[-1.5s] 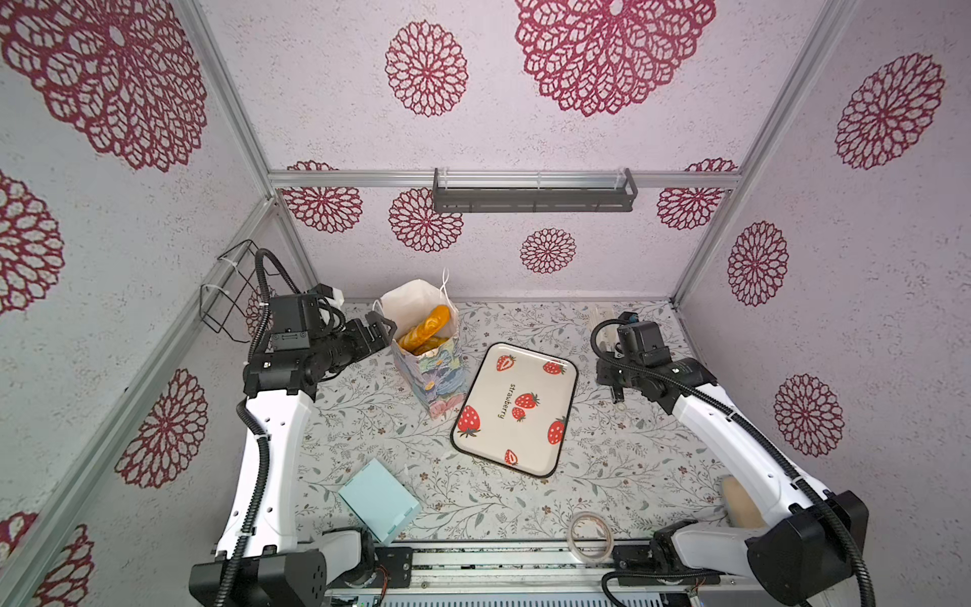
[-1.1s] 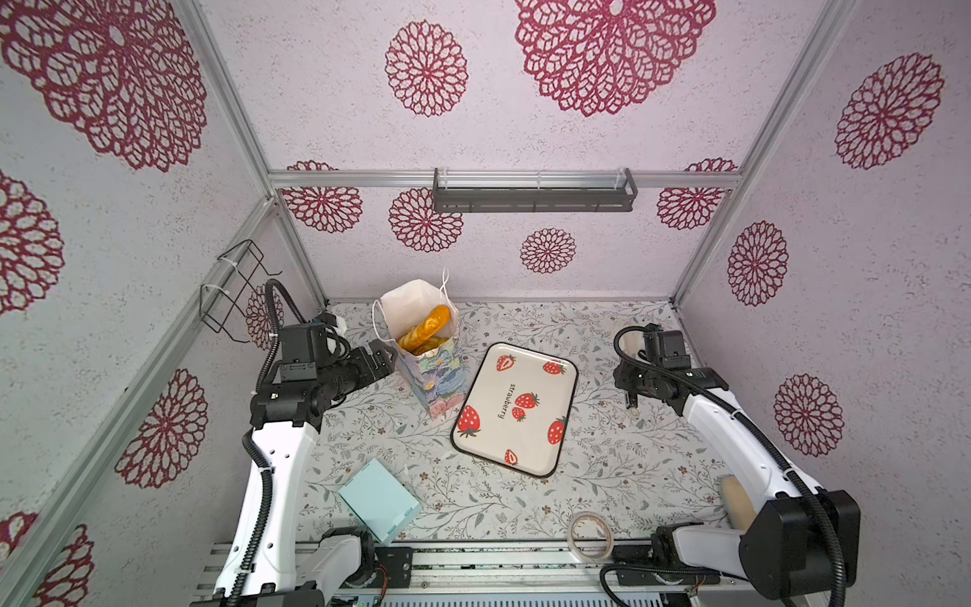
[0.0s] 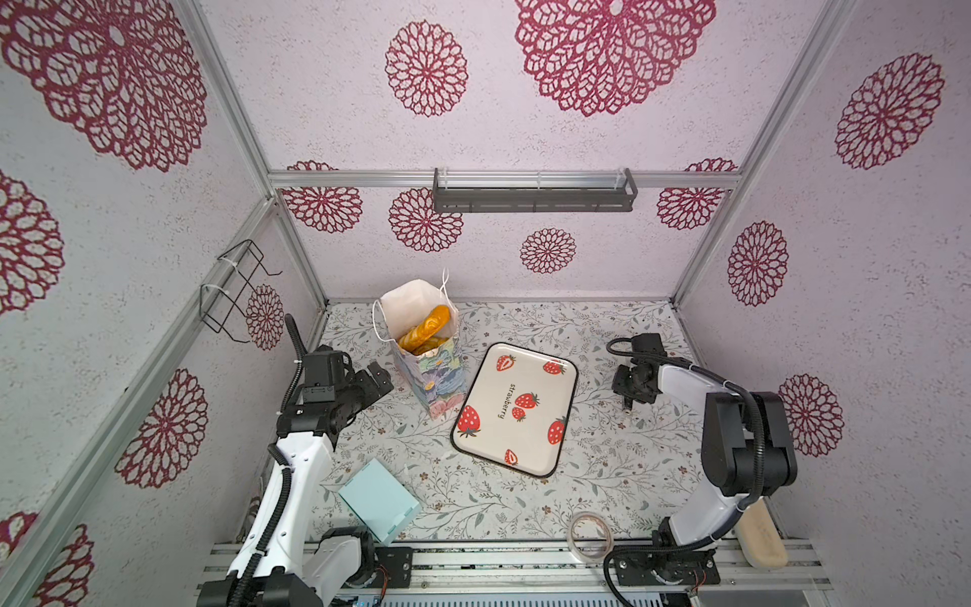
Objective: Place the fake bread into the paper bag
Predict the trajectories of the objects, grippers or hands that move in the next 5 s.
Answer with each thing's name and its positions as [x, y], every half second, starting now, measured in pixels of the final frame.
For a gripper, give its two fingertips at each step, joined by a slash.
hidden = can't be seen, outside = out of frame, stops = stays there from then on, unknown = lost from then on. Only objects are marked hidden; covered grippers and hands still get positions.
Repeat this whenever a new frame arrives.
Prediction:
robot's left gripper: [357, 399]/[388, 374] [361, 400]/[391, 375] [361, 401]/[390, 375] [358, 400]/[388, 375] [356, 400]/[386, 376] [355, 398]/[386, 374] [355, 399]/[386, 375] [351, 399]/[382, 375] [336, 384]/[370, 362] [333, 381]/[370, 367] [339, 382]/[376, 373]
robot's right gripper: [617, 387]/[630, 392] [618, 385]/[632, 390] [615, 381]/[631, 387] [610, 377]/[631, 386] [606, 376]/[629, 384] [599, 376]/[628, 384] [597, 377]/[630, 387] [606, 382]/[641, 392] [623, 374]/[661, 386] [627, 382]/[666, 392] [632, 384]/[671, 392]

